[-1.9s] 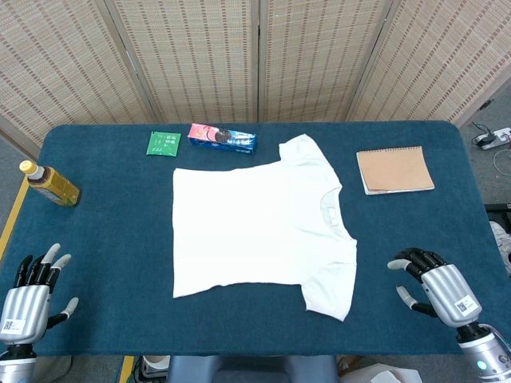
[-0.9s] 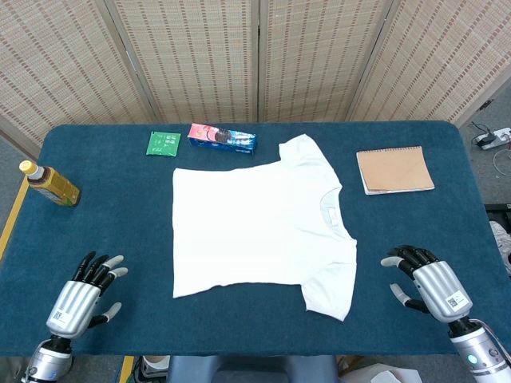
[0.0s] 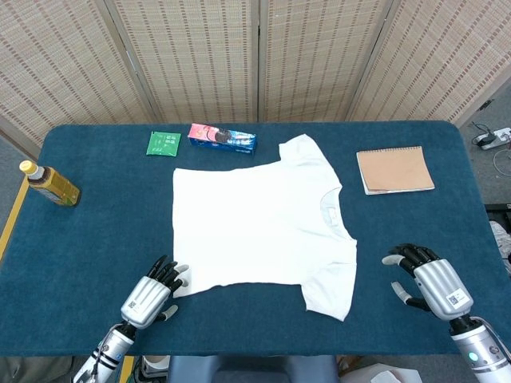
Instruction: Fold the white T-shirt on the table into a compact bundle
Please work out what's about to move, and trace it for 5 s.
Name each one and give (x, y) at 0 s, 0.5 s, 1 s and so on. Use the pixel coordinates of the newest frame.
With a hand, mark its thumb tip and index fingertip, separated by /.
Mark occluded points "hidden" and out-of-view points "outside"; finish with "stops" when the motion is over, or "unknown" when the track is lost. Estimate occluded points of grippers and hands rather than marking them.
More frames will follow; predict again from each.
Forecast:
left robot hand: (176, 306)/(187, 283) (180, 300)/(189, 280) (181, 297)/(187, 281) (182, 293)/(187, 282) (181, 290)/(186, 284) (179, 291)/(184, 284) (178, 291)/(183, 285) (177, 290)/(183, 285) (176, 288)/(181, 283) (171, 280)/(173, 276) (152, 279)/(155, 274)
right robot hand: (394, 283)/(383, 261) (396, 284)/(386, 262) (394, 285)/(383, 263) (390, 290)/(378, 269) (382, 300)/(369, 280) (368, 305)/(355, 286) (357, 299)/(344, 281) (350, 294)/(338, 278) (346, 291)/(338, 282) (340, 293)/(335, 286) (332, 297)/(327, 289)

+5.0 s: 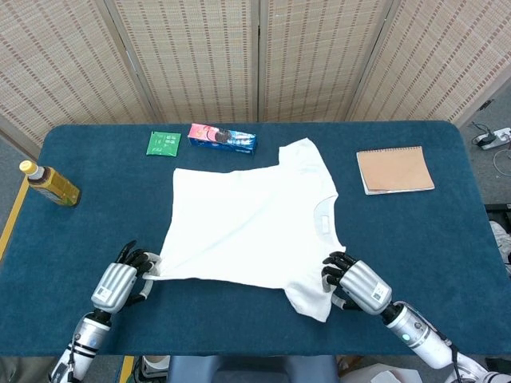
white T-shirt: (256, 227) (247, 246) (246, 269) (249, 290) (248, 294) (246, 277) (245, 274) (246, 273) (246, 271) (246, 269) (245, 267)
left robot hand: (152, 279)/(155, 274) (129, 294)/(132, 288) (114, 321)/(119, 314) (107, 343)/(113, 336) (102, 342)/(108, 334) (116, 309)/(120, 302) (127, 288)/(130, 282) (142, 275)/(146, 269) (150, 262)/(154, 256) (151, 253)/(155, 247) (151, 247)/(155, 241)
right robot hand: (332, 297)/(327, 289) (339, 311)/(334, 302) (360, 332)/(354, 322) (378, 353)/(372, 343) (374, 351)/(367, 342) (357, 323)/(352, 314) (347, 308)/(342, 300) (340, 295)/(334, 287) (336, 281)/(330, 274) (339, 271)/(334, 263) (338, 265)/(333, 257)

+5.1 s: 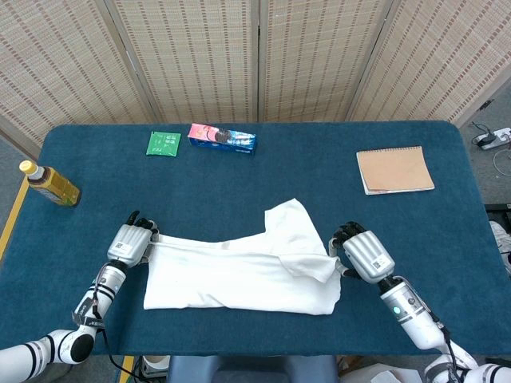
left robot hand: (151, 247)/(156, 240) (142, 250)/(148, 209) (131, 253)/(132, 209) (124, 260)/(123, 214) (121, 263)/(119, 217) (120, 263)/(117, 217) (117, 263)/(113, 216) (113, 258)/(110, 211) (120, 253)/(119, 212) (132, 249)/(136, 223) (146, 245)/(151, 225)
right robot hand: (337, 264)/(332, 255) (334, 259)/(329, 251) (325, 246)/(320, 238) (322, 236)/(318, 228) (318, 226)/(313, 219) (317, 222)/(312, 215) (315, 219)/(302, 186) (317, 214)/(308, 172) (330, 216)/(323, 172) (357, 227)/(350, 189) (386, 235)/(379, 202)

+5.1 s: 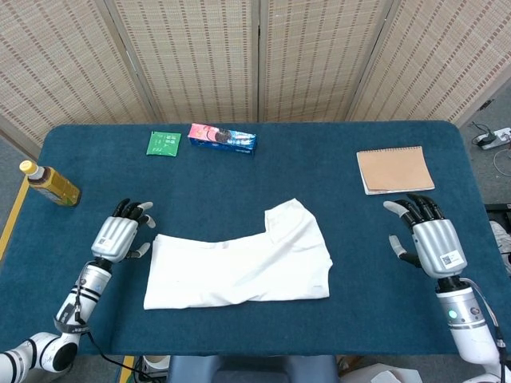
left robot hand: (148, 244)/(153, 225) (156, 249)/(161, 234) (156, 247)/(162, 236) (157, 248)/(163, 241) (157, 248)/(164, 240) (156, 244)/(162, 236) (151, 237)/(156, 230) (143, 240)/(149, 226) (133, 249)/(140, 221) (124, 259)/(130, 233) (121, 265)/(126, 239)
right robot hand: (392, 237)/(385, 204) (402, 235)/(398, 202) (409, 235)/(404, 203) (412, 236)/(407, 204) (414, 237)/(408, 207) (416, 237)/(410, 207) (417, 237)/(412, 207) (412, 242)/(405, 213) (396, 260)/(385, 236) (366, 297)/(354, 279) (341, 304)/(329, 285)

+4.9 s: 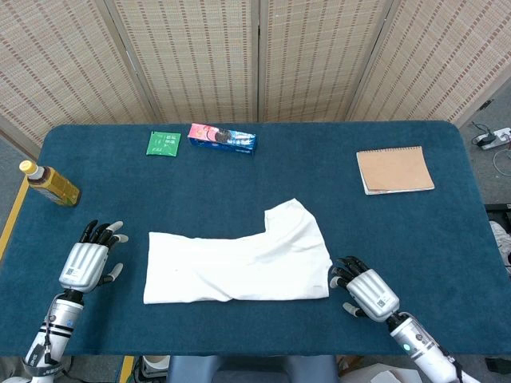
left robot hand: (121, 265)/(127, 239) (119, 267)/(124, 240) (118, 267)/(124, 241) (119, 267)/(124, 240) (117, 265)/(123, 238) (112, 261)/(119, 234) (116, 261)/(127, 234) (138, 267)/(155, 241) (152, 270)/(171, 246) stops
right robot hand: (345, 305)/(332, 286) (329, 300)/(318, 283) (325, 298)/(319, 287) (331, 296)/(327, 288) (339, 298)/(329, 279) (350, 295)/(328, 251) (368, 270)/(356, 219) (375, 270)/(367, 218) (380, 270)/(374, 217) (381, 270)/(377, 216) (382, 270)/(379, 216)

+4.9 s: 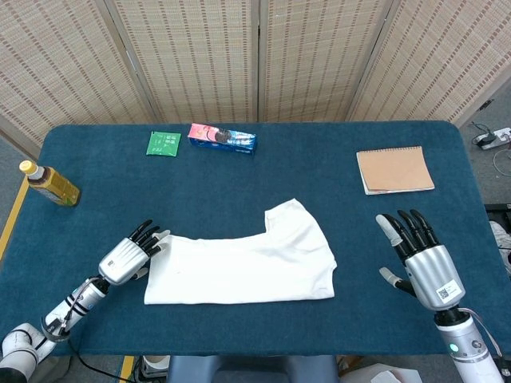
white T-shirt: (245, 263) (245, 263) (246, 263) (248, 263) (255, 262) (259, 261) (243, 258) (207, 257) (200, 258) (220, 259) (228, 259)
left robot hand: (148, 270)/(166, 246) (154, 268)/(170, 248) (157, 267)/(168, 253) (160, 267)/(170, 256) (179, 270)/(188, 259) (186, 264)/(197, 252) (148, 262)/(159, 248) (103, 257)/(112, 242) (108, 255)/(117, 240) (167, 259)/(176, 247) (217, 262)/(226, 250)
right robot hand: (382, 270)/(378, 216) (385, 270)/(383, 216) (388, 269)/(388, 216) (391, 268)/(393, 214) (400, 265)/(407, 211) (407, 266)/(418, 212) (399, 266)/(408, 212) (387, 264)/(394, 212) (390, 264)/(398, 211) (404, 265)/(417, 211) (413, 263)/(429, 210)

